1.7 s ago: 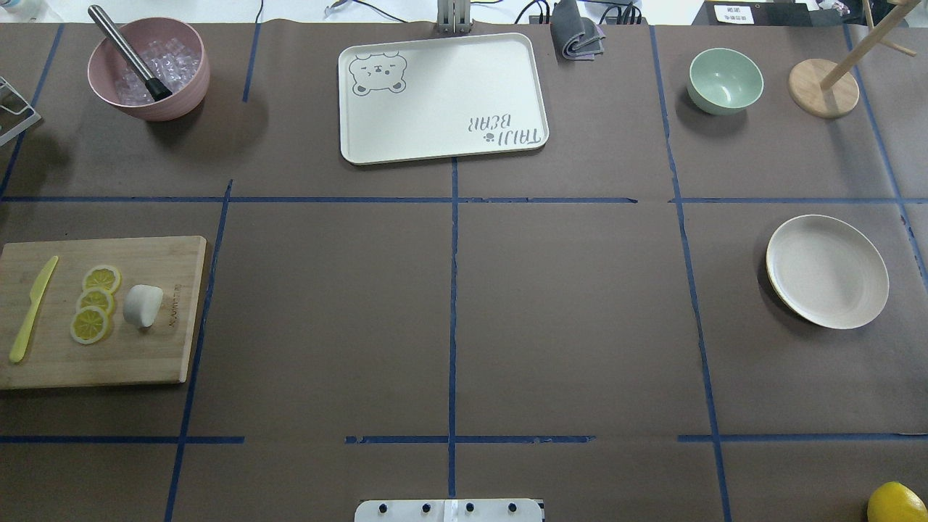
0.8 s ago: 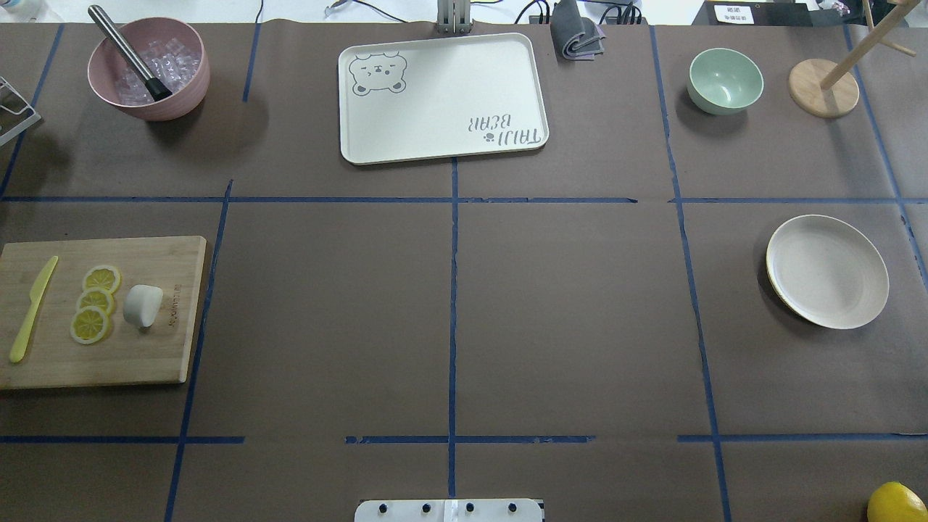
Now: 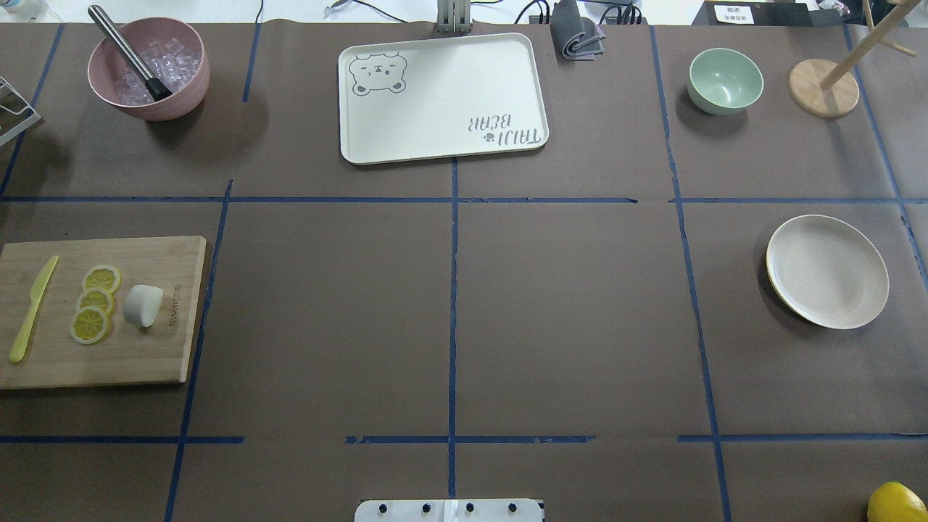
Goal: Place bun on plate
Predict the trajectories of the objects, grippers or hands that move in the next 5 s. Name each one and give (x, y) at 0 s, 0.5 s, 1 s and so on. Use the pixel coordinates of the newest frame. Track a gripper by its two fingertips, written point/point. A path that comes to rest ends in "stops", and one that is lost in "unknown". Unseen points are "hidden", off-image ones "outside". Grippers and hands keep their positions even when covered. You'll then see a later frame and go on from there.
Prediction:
round white plate: (828, 271) (828, 271) (828, 271) (828, 271) (828, 271) (826, 272) (824, 273) (804, 260) (776, 230) (737, 204) (675, 182)
robot's right gripper: outside outside outside (874, 264)/(918, 269) (858, 271)/(902, 277) (859, 275)/(895, 280) (871, 278)/(874, 279) (859, 268)/(862, 269) (824, 230)/(826, 231) (803, 222)/(805, 223) (722, 197)/(724, 199)

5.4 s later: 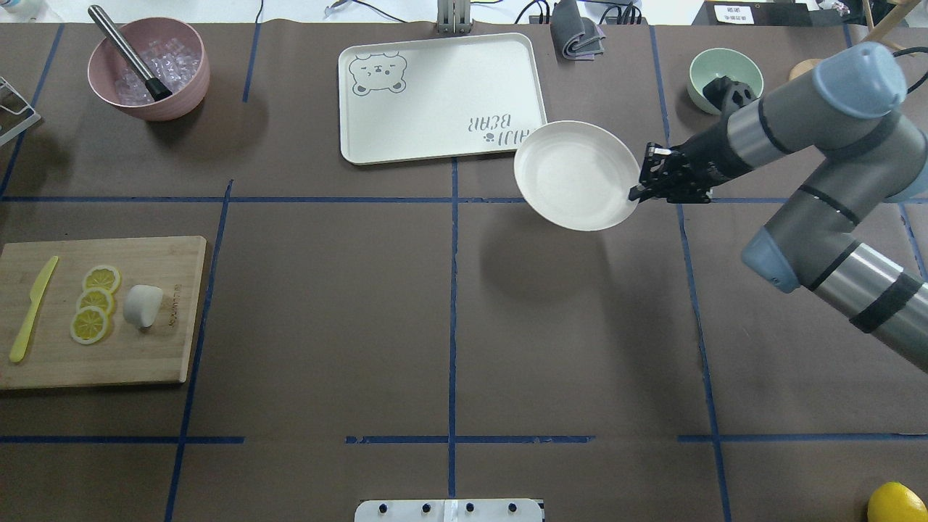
round white plate: (577, 175) (491, 205) (460, 226) (453, 243) stops
white bun: (142, 304) (142, 304) (142, 304) (142, 304) (142, 304) (142, 304) (142, 304) (142, 305) (146, 306) (172, 294) (313, 255)
robot's left gripper: outside outside outside outside outside (66, 279)/(120, 290) (112, 291)/(162, 303) (123, 305)/(170, 314) (140, 310)/(161, 314) (178, 291)/(192, 294) (314, 261)/(329, 260)
robot's right gripper: (634, 197)/(636, 198) (535, 224)/(537, 225) (510, 250)/(512, 251) (500, 253)/(516, 261) (564, 188)/(609, 218) (704, 173)/(750, 195) (768, 180)/(818, 194) stops

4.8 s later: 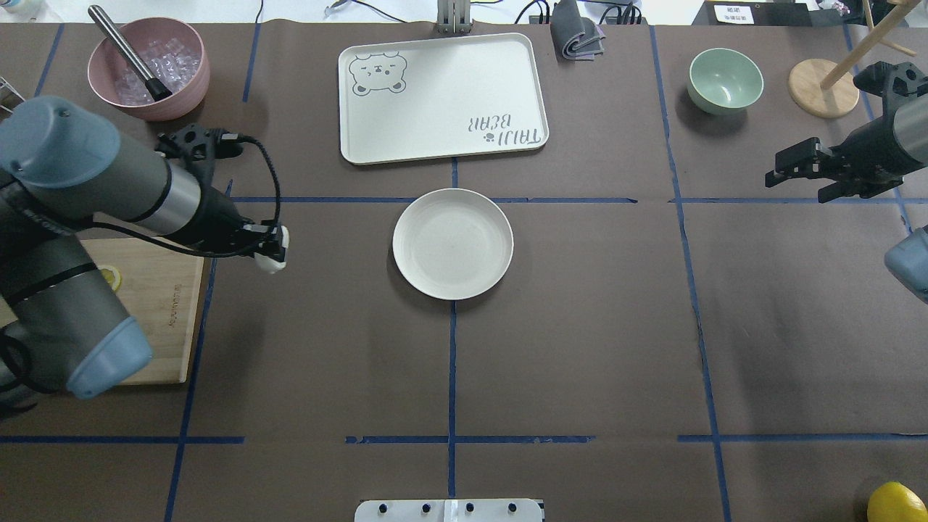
white bun: (271, 249) (406, 266) hidden hidden hidden hidden hidden (457, 257) stops
robot's left gripper: (269, 258)/(283, 258) (396, 274)/(411, 273) (442, 267)/(457, 266) (450, 261)/(468, 261) (448, 262)/(472, 262) (438, 261)/(481, 261) (433, 251)/(486, 251) (346, 217)/(404, 221) (136, 182)/(193, 197) outside outside
robot's right gripper: (768, 182)/(817, 197) (769, 183)/(818, 197) (770, 183)/(819, 198) (770, 184)/(818, 198) (770, 184)/(819, 198) (770, 185)/(819, 199) (770, 185)/(819, 199) (778, 182)/(827, 197) (830, 184)/(879, 198) (917, 219)/outside outside

